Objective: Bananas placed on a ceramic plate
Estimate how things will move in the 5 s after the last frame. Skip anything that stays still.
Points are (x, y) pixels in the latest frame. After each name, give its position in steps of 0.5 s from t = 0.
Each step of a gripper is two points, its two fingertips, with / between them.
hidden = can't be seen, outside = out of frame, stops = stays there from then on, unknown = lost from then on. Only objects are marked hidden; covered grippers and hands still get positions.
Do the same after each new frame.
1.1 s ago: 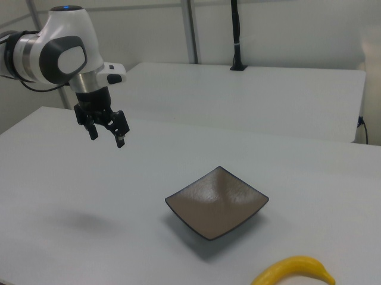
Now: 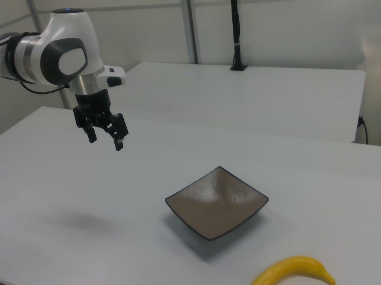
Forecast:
yellow banana: (292, 268) (292, 268) (292, 268) (292, 268) (292, 268) (292, 268) (292, 268) (292, 269) (292, 253) (272, 222) (239, 182)
gripper: (119, 148)/(95, 141) (123, 149)/(99, 141) (155, 149)/(133, 138) (207, 171)/(187, 153) (254, 209)/(235, 186) (274, 251)/(256, 225) (288, 278)/(270, 249) (291, 274)/(284, 264) (297, 262)/(292, 253) (278, 224)/(273, 216) (242, 181)/(237, 174)

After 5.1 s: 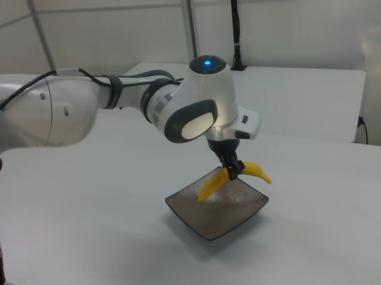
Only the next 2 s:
yellow banana: (232, 173) (228, 192) (228, 196) stops
gripper: (234, 178)/(228, 171) (230, 176)/(213, 156) (191, 158)/(169, 145) (147, 141)/(120, 134) (129, 136)/(102, 131)

